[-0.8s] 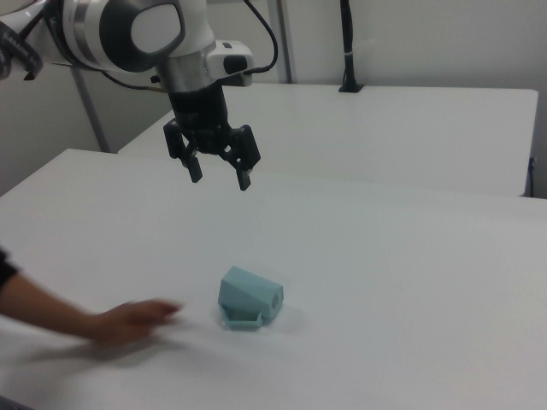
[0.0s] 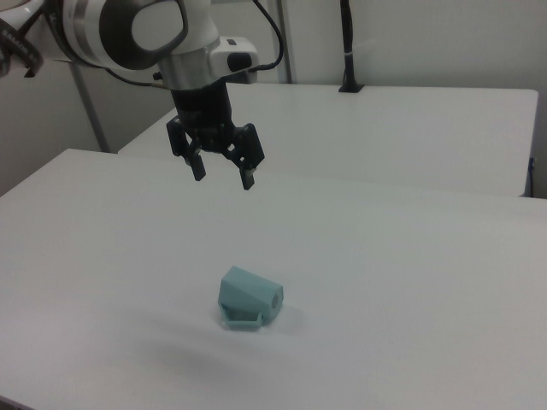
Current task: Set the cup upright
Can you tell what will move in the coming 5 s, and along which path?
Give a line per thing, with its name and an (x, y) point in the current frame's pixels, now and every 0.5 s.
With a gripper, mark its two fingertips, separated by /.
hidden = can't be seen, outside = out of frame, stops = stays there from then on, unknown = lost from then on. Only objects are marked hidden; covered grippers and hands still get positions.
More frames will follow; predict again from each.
teal hexagonal mug: (250, 297) (250, 297) (250, 297) (250, 297) (250, 297) (250, 297) (250, 297) (250, 296) (247, 292) (225, 270) (204, 247)
gripper: (247, 184)/(203, 176) (195, 168)/(160, 171) (167, 183)/(152, 204) (181, 219)/(173, 245) (199, 240)/(194, 267) (228, 256)/(223, 283) (243, 263)/(238, 286) (252, 278)/(250, 291) (254, 279)/(253, 282) (247, 244)/(245, 245) (221, 241)/(218, 241)

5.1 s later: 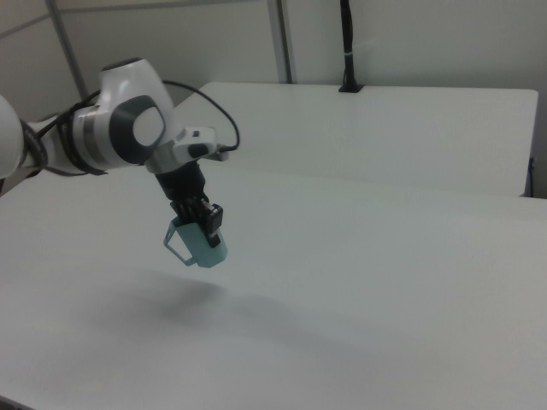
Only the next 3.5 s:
teal hexagonal mug: (198, 242) (215, 266) (216, 276) stops
gripper: (216, 243)/(213, 242) (235, 265)/(232, 263) (234, 283)/(230, 280) (233, 288)/(230, 285) (232, 288)/(214, 269) (236, 228)/(210, 204) (247, 184)/(208, 170) (237, 189)/(194, 180)

